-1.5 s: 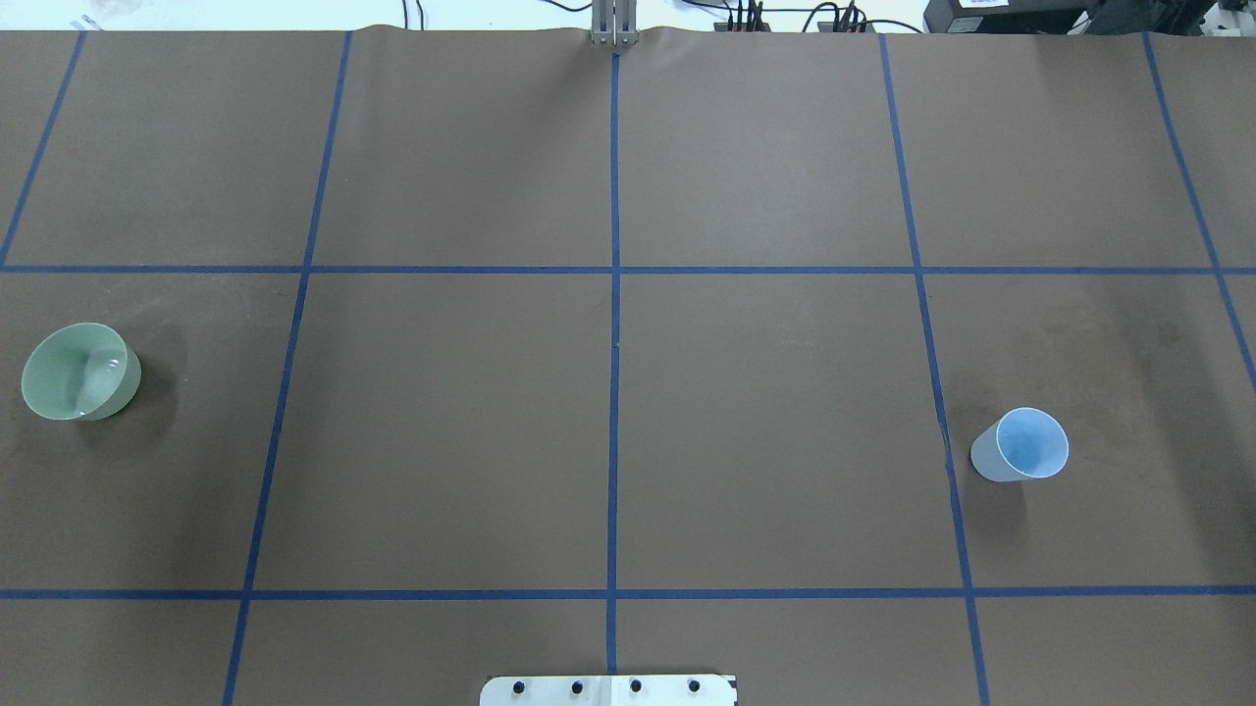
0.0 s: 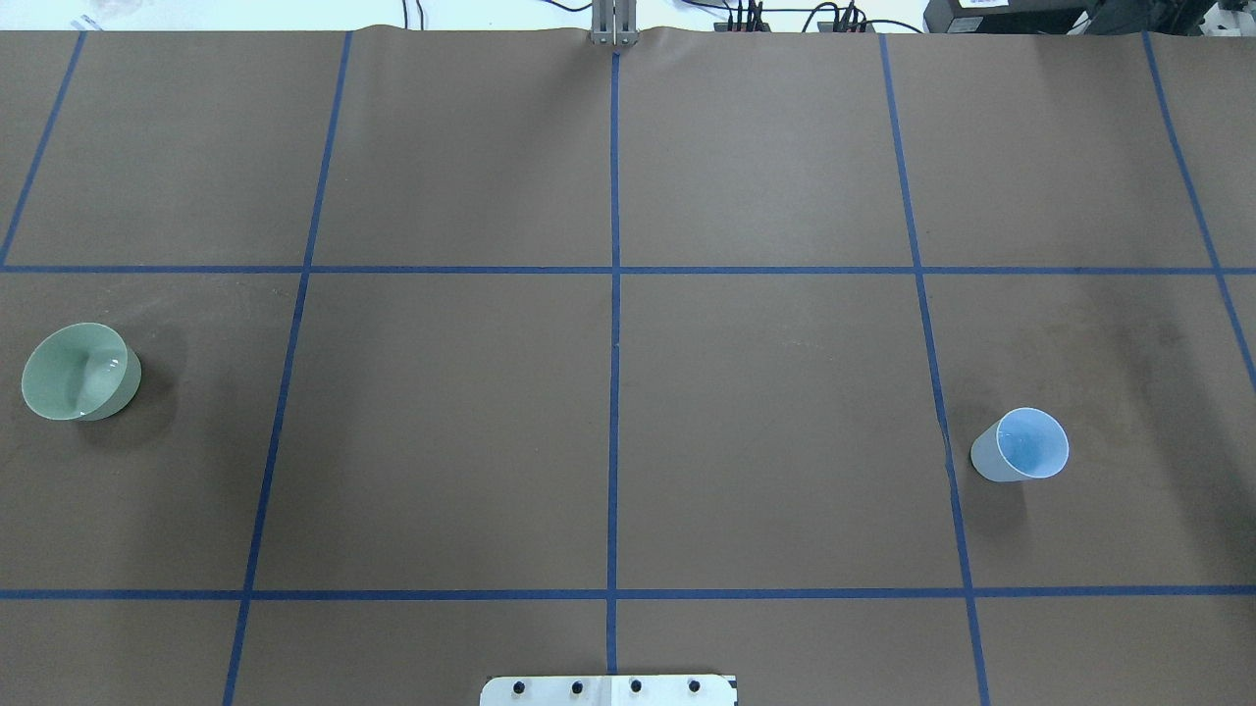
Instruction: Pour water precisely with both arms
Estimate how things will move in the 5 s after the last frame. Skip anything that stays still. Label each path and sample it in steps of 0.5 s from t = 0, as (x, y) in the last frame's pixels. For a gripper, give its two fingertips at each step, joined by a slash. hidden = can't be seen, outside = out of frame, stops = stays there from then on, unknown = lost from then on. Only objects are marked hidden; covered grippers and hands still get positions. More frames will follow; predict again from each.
pale green bowl: (81, 373) (81, 373) (81, 373) (82, 373) (88, 376) (88, 352) (168, 268) (332, 236) (521, 292) (604, 321) (614, 330)
robot's left gripper: outside outside/(68, 297) (6, 342)/(74, 344) (5, 362)/(67, 364) (54, 381)/(72, 382) (61, 378)/(63, 378) (112, 277)/(115, 277) (328, 259)/(331, 258) (515, 324)/(517, 323) (564, 352)/(566, 351) (576, 355)/(579, 354)

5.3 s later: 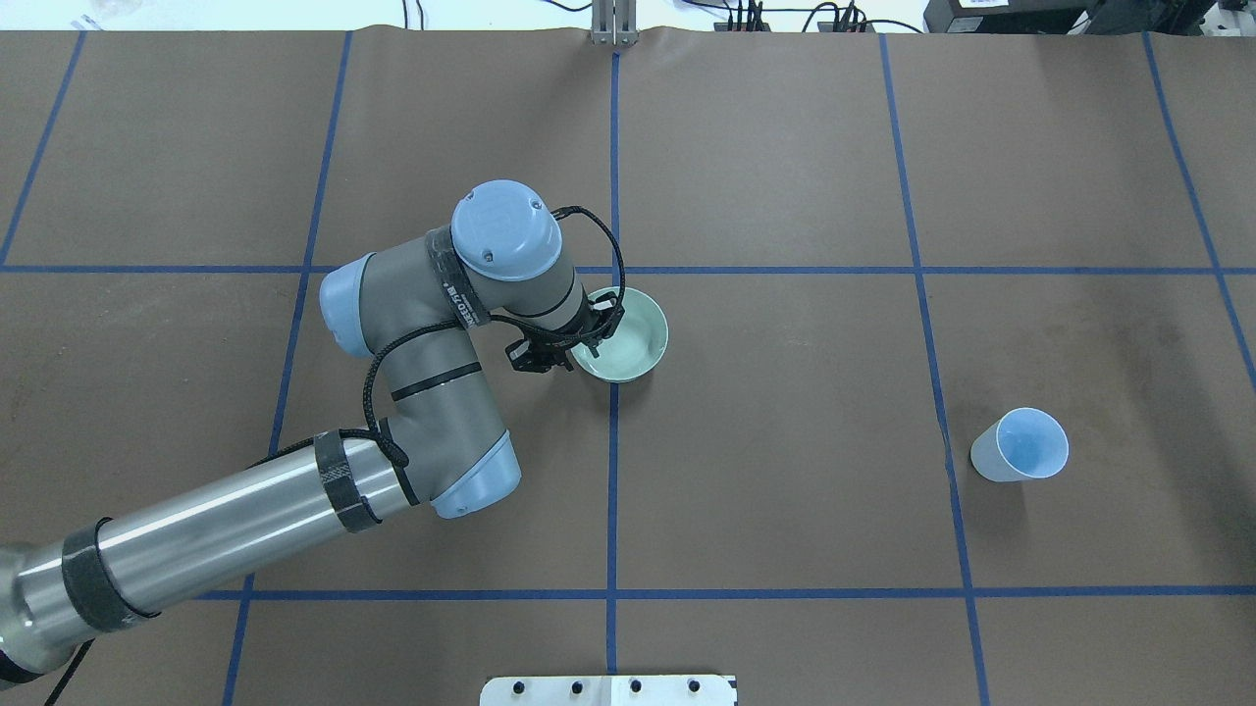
robot's left gripper: (574, 357)/(587, 351) (529, 305)/(594, 268) (459, 230)/(538, 191) (422, 227)/(502, 188) (401, 237)/(482, 199) (348, 250)/(433, 224) (271, 276)/(357, 262) (257, 287)/(343, 275) stops
robot's right gripper: outside outside outside (1211, 270)/outside (1095, 363)/(1201, 375) (1018, 431)/(1119, 449) (995, 484)/(1091, 503) (981, 496)/(1068, 514) (971, 492)/(1054, 509) (989, 469)/(1071, 487) (987, 454)/(1068, 473)

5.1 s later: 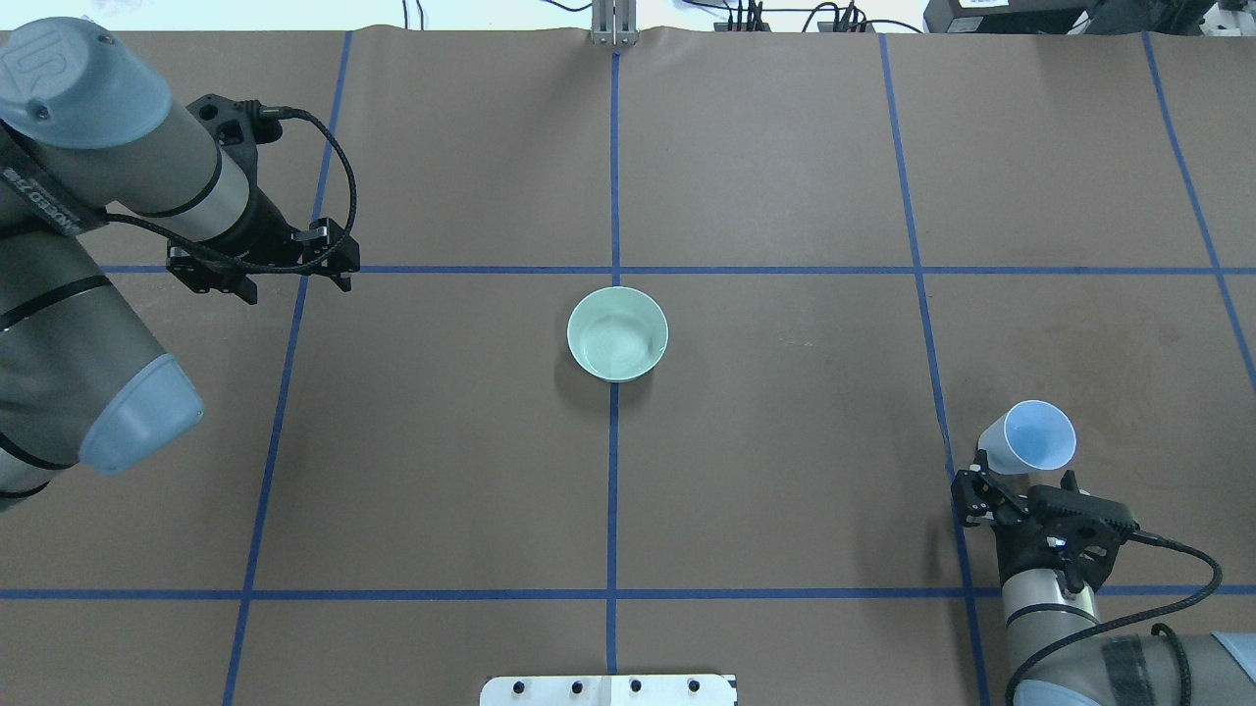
light blue cup: (1028, 437) (1031, 437) (1034, 436) (1036, 435) (1029, 427) (1006, 385) (978, 340) (922, 298) (800, 295) (729, 318) (695, 335)
robot's left gripper: (259, 294)/(345, 283) (260, 294)/(345, 283) (262, 293)/(347, 282) (264, 293)/(348, 282) (263, 293)/(348, 282) (263, 293)/(347, 282) (261, 293)/(345, 282) (260, 289)/(344, 278) (240, 271)/(325, 265) (158, 247)/(245, 252) (99, 241)/(186, 251)
robot's right gripper: (983, 452)/(1064, 471) (987, 439)/(1068, 458) (993, 433)/(1074, 452) (993, 428)/(1074, 446) (982, 423)/(1056, 438) (961, 388)/(1019, 400) (941, 339)/(1002, 343) (875, 308)/(935, 288) (744, 308)/(799, 276) (699, 362)/(746, 326) (676, 369)/(721, 332)

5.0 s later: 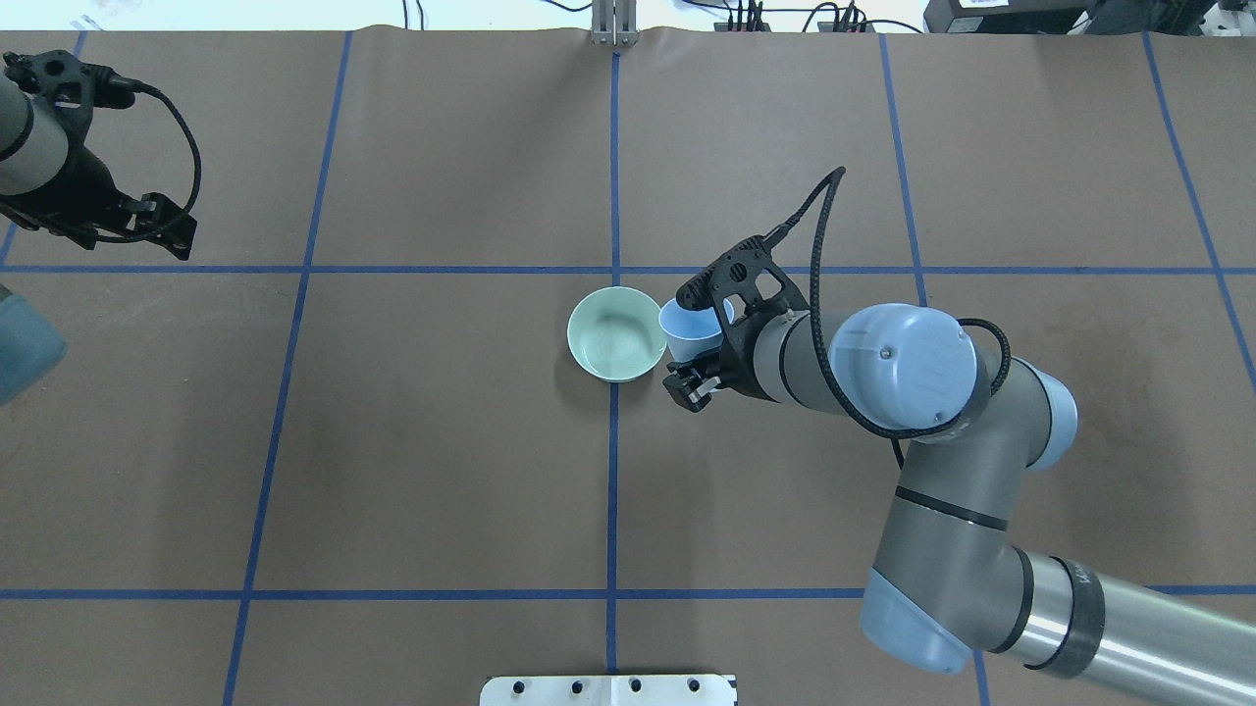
light blue cup: (695, 335) (677, 342) (667, 355) (661, 359) hidden hidden (659, 353) (659, 349) (649, 337) (652, 318) (723, 250)
robot's left gripper: (98, 240)/(185, 251) (82, 237)/(169, 248) (76, 235)/(162, 248) stops
robot's right gripper: (676, 368)/(721, 332) (659, 369)/(705, 334) (654, 380)/(697, 342) (642, 385)/(683, 346) (636, 387)/(676, 346) (638, 386)/(676, 344) (649, 390)/(688, 348) (655, 394)/(693, 350) (636, 382)/(674, 338) (635, 346)/(673, 304) (687, 254)/(739, 226)

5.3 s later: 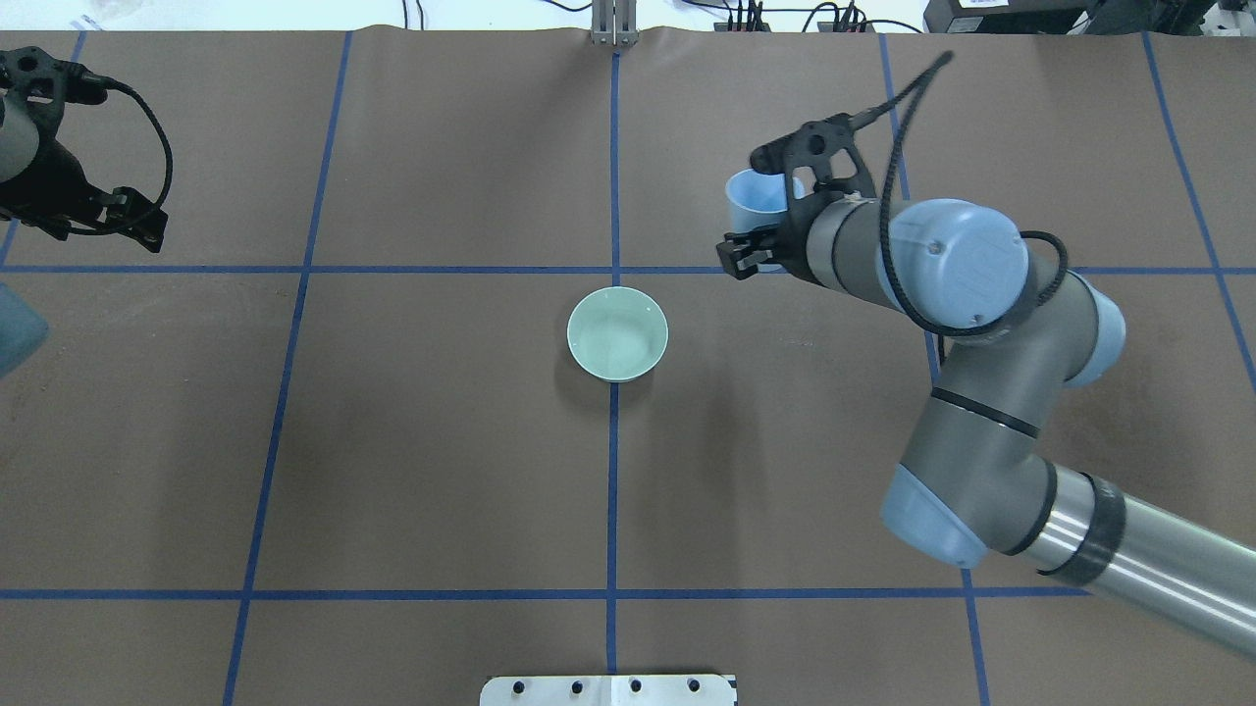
light blue cup: (763, 212) (914, 216) (1045, 225) (1018, 274) (1003, 317) (1007, 328) stops
robot's left gripper: (69, 231)/(155, 243) (69, 231)/(157, 240) (70, 231)/(158, 239) (71, 231)/(159, 239) (72, 231)/(160, 239) (73, 231)/(160, 239) (73, 230)/(160, 238) (72, 228)/(160, 237) (112, 208)/(200, 211) (321, 242)/(404, 221) (474, 323)/(553, 302)
robot's right gripper: (797, 227)/(854, 209) (946, 197)/(1008, 201) (1000, 226)/(1058, 242) (962, 287)/(1016, 302) (966, 315)/(1021, 328) (964, 316)/(1037, 333) (964, 319)/(1039, 335) (988, 335)/(1068, 350) (1022, 316)/(1113, 326) (1124, 238)/(1228, 233) outside

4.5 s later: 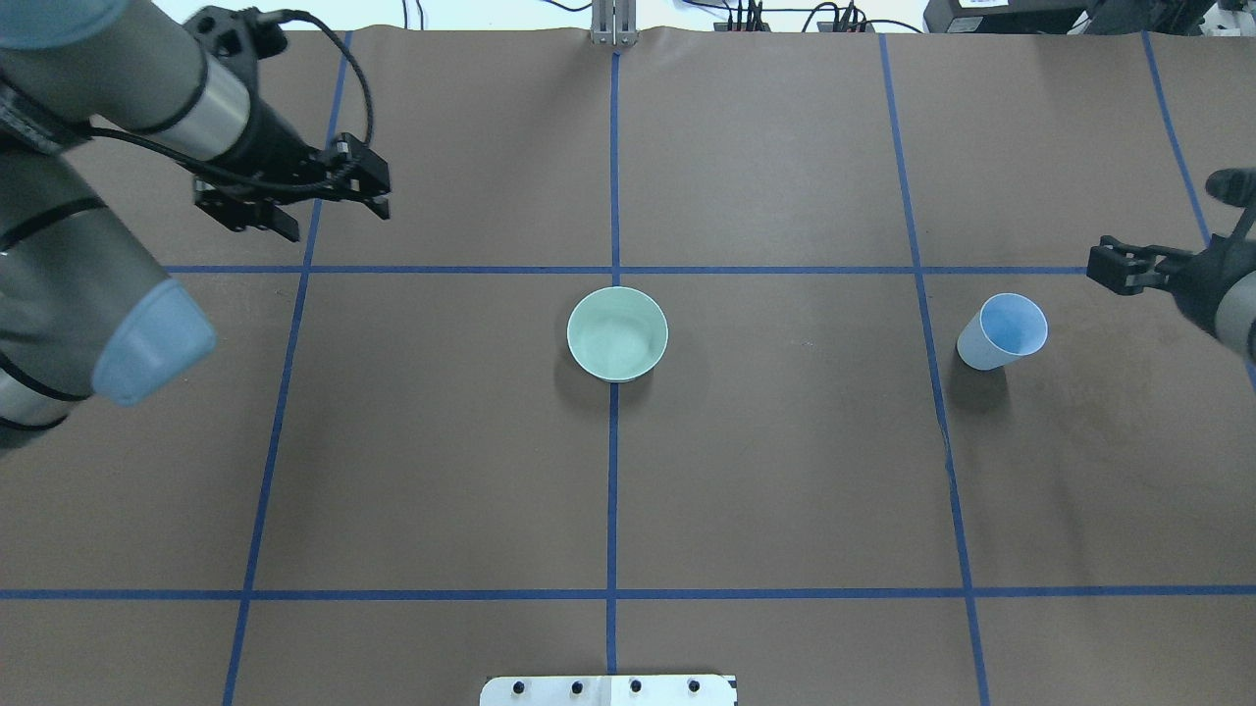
pale green bowl: (618, 333) (618, 333) (618, 333) (618, 333) (618, 329) (592, 298) (499, 277) (331, 317) (173, 363) (129, 372) (110, 369)
robot's left gripper: (308, 235)/(390, 215) (469, 320)/(548, 299) (539, 348)/(610, 330) (550, 358)/(615, 341) (568, 350)/(593, 344) (561, 301)/(562, 301) (430, 289)/(432, 289) (233, 342)/(234, 342) (113, 364)/(114, 364) (89, 376)/(90, 376) (40, 352)/(57, 351)
robot's right gripper: (1116, 241)/(1220, 238) outside outside outside outside outside outside stops

